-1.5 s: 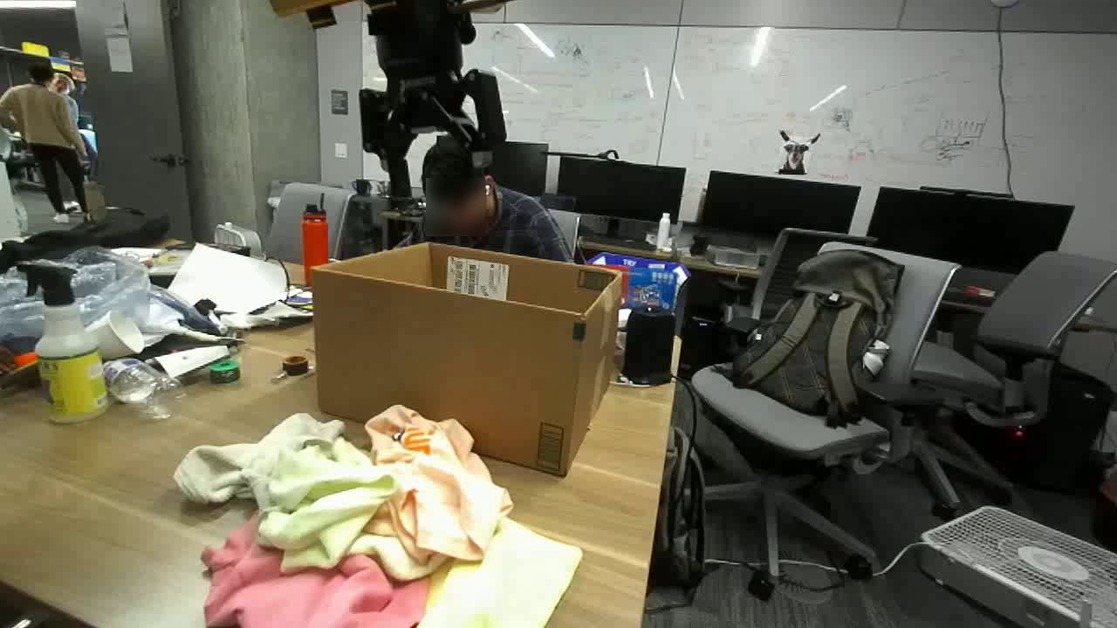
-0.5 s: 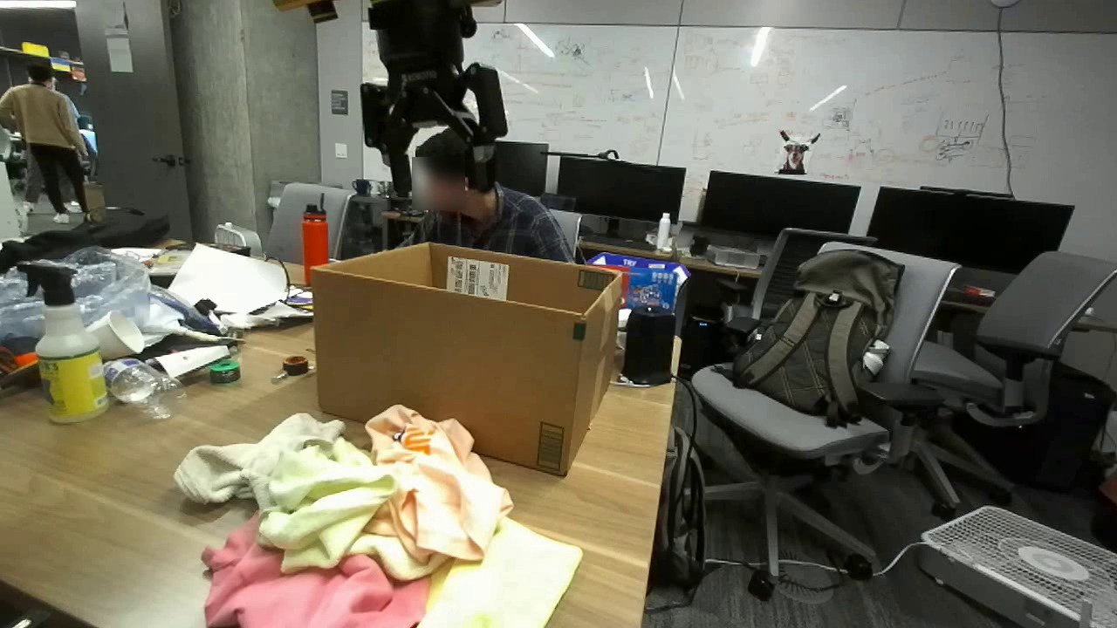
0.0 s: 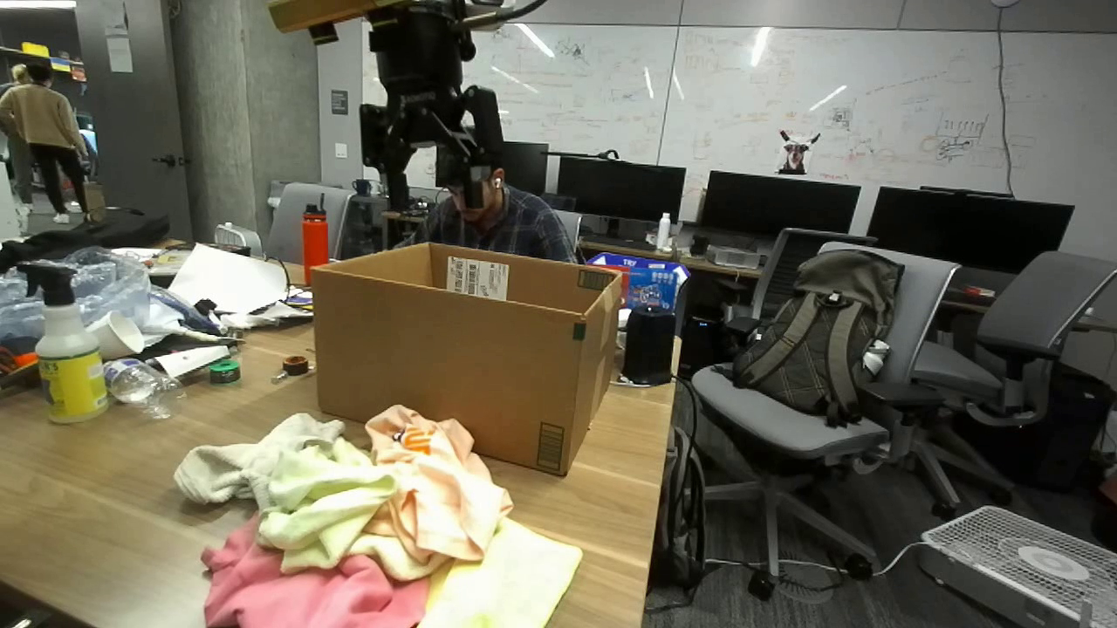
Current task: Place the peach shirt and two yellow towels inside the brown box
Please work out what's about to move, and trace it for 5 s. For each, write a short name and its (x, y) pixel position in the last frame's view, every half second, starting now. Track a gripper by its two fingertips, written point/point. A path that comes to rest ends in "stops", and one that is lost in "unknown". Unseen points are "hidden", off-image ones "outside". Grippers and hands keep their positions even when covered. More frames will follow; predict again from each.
gripper: (472, 208)/(404, 210) (479, 244)/(409, 249) (483, 283)/(413, 286) (490, 317)/(421, 313) (472, 357)/(404, 346) (443, 394)/(375, 383) (424, 413)/(361, 401) (435, 410)/(383, 393) (459, 420)/(414, 400) (473, 439)/(429, 418) (476, 455)/(432, 433)

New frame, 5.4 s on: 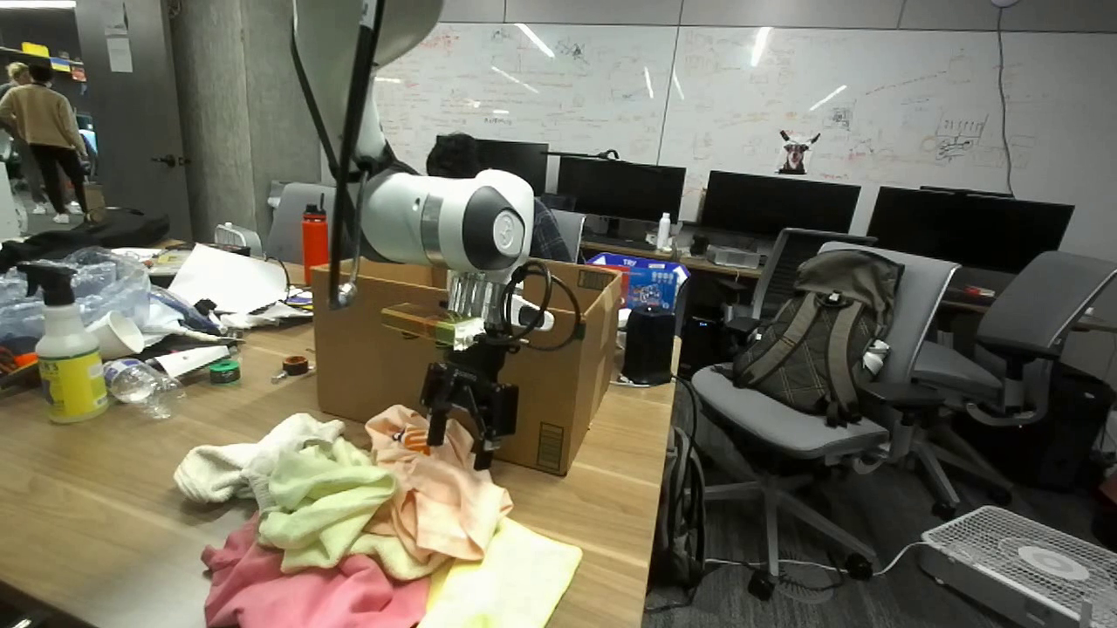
gripper: (480, 468)/(436, 446) (494, 475)/(452, 453) (504, 490)/(466, 467) (478, 487)/(446, 466) (449, 486)/(426, 465) (438, 478)/(415, 450) (472, 477)/(447, 447) (471, 497)/(446, 466) (465, 515)/(441, 483) (462, 521)/(446, 498) (463, 502)/(461, 499)

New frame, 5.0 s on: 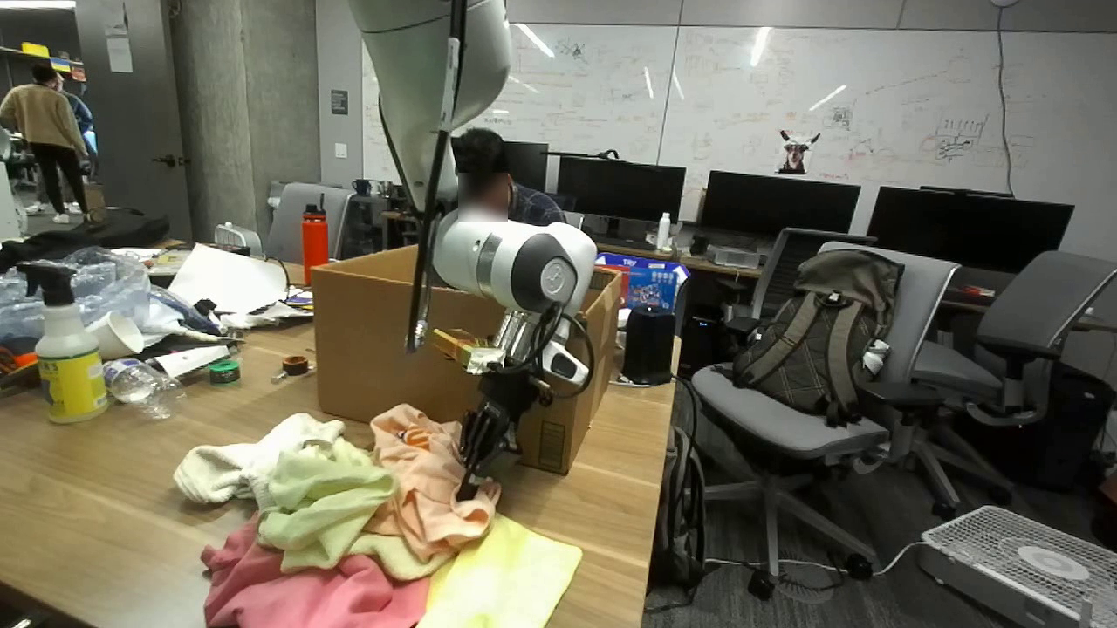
peach shirt: (435, 480) (438, 465) (454, 435) (465, 416) (439, 355) (403, 287) (372, 206) (341, 170) (345, 162) (355, 148) (373, 136)
gripper: (463, 502)/(461, 499) (471, 457)/(470, 455) (480, 382)/(479, 380) (468, 329)/(466, 328) (447, 237)/(445, 236) (414, 154)/(411, 152) (375, 61)/(373, 60) (340, 3)/(338, 1) (336, 3)/(335, 1) (367, 8)/(367, 7) outside

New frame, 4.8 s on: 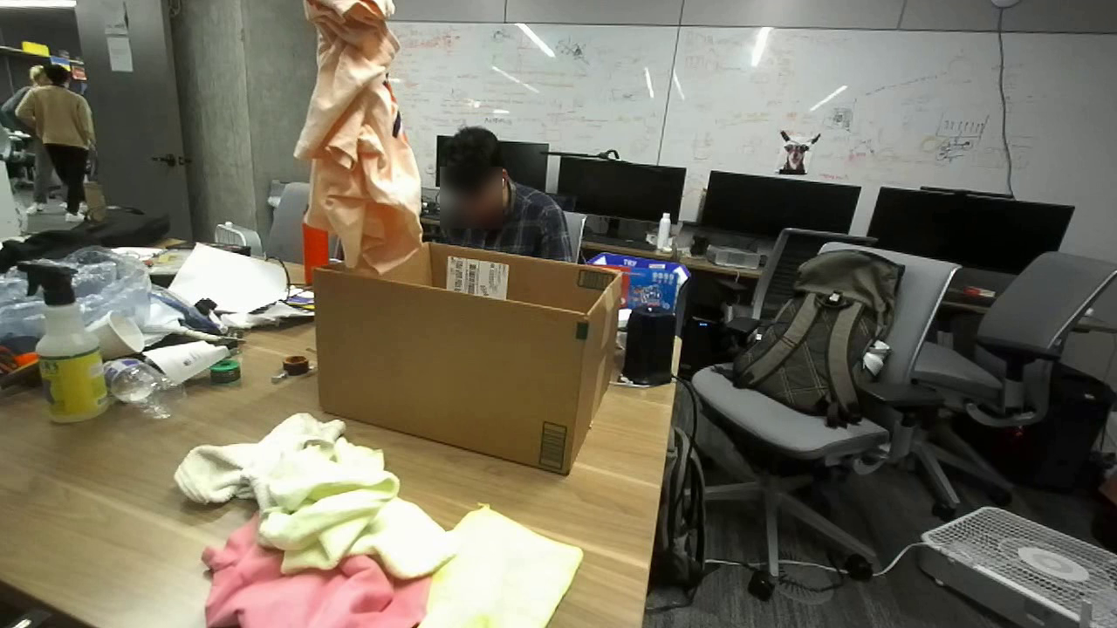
peach shirt: (361, 133) (390, 140) (419, 147) (443, 147) hidden hidden hidden hidden hidden hidden hidden
gripper: outside outside (427, 23)/(427, 22) (448, 27)/(448, 24) (459, 30)/(456, 21) (495, 30)/(486, 24) (536, 36)/(518, 36) (576, 76)/(535, 85) (629, 138)/(554, 157) (663, 206)/(576, 242) (648, 251)/(564, 293)

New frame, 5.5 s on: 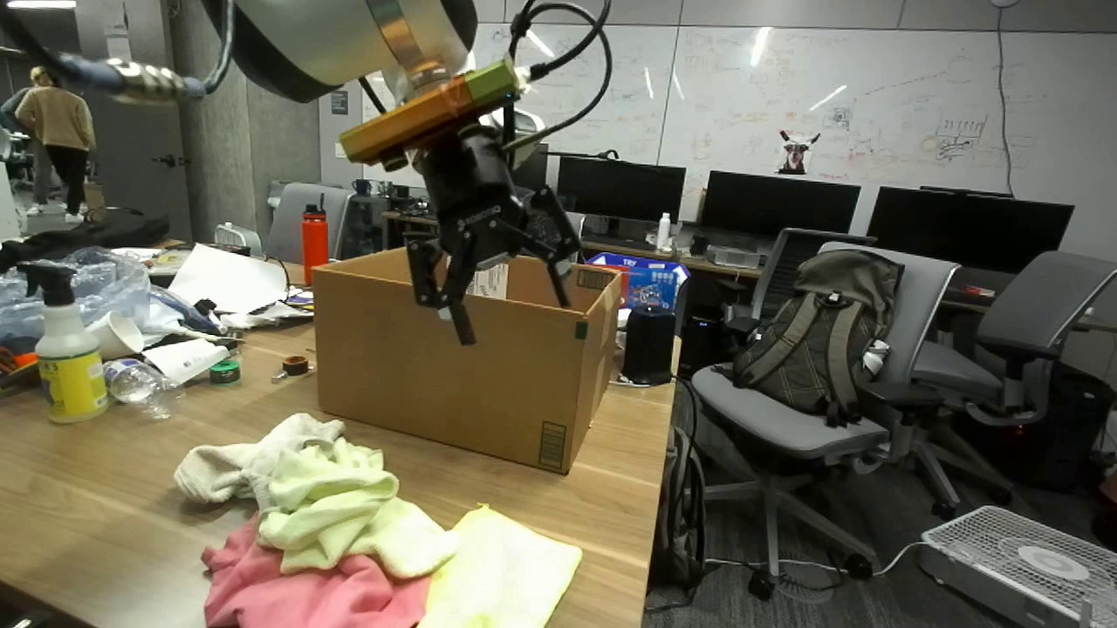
gripper: (565, 306)/(475, 341) (496, 380)/(404, 409) (467, 417)/(384, 426) (469, 425)/(399, 420) (471, 460)/(403, 453) (455, 500)/(384, 493) (433, 512)/(359, 506) (386, 517)/(312, 508) (371, 467)/(308, 450) (408, 458)/(345, 445) (446, 482)/(381, 478)

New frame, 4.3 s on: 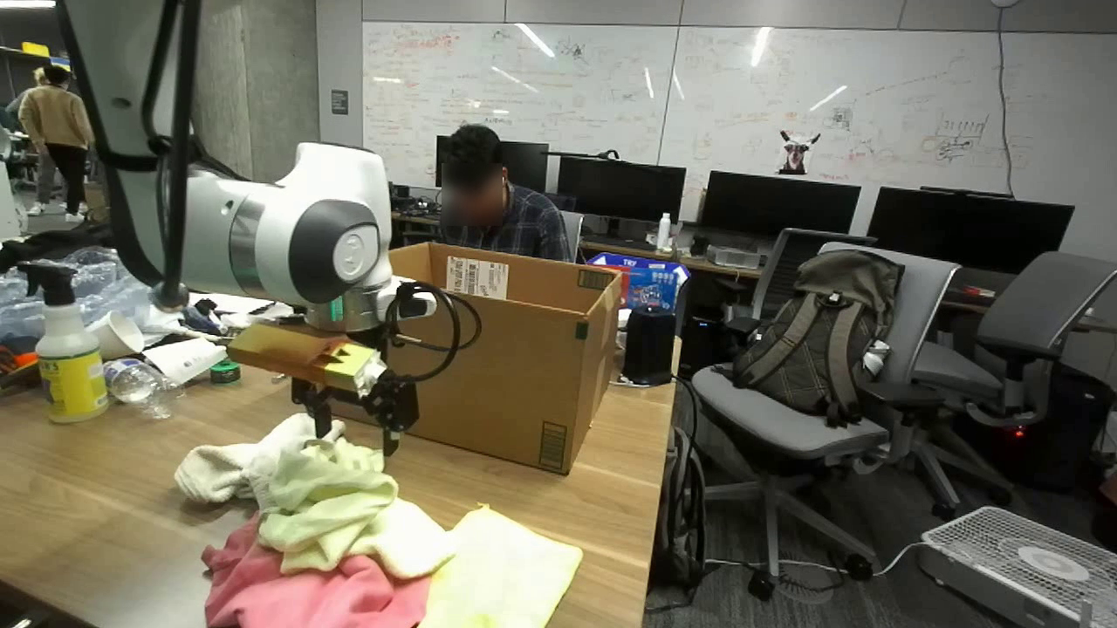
pale yellow-green towel: (347, 515) (347, 516) (346, 517) (344, 520) (340, 528) (339, 528) (339, 526) (342, 525) (344, 523) (360, 491) (377, 458)
gripper: (389, 451)/(327, 435) (433, 472)/(368, 464) (450, 490)/(385, 489) (425, 515)/(363, 516) (402, 530)/(338, 532) (369, 528)/(302, 520) (377, 530)/(311, 519) (381, 538)/(336, 529) (368, 530)/(362, 528) (384, 479)/(381, 479) (401, 367)/(399, 366)

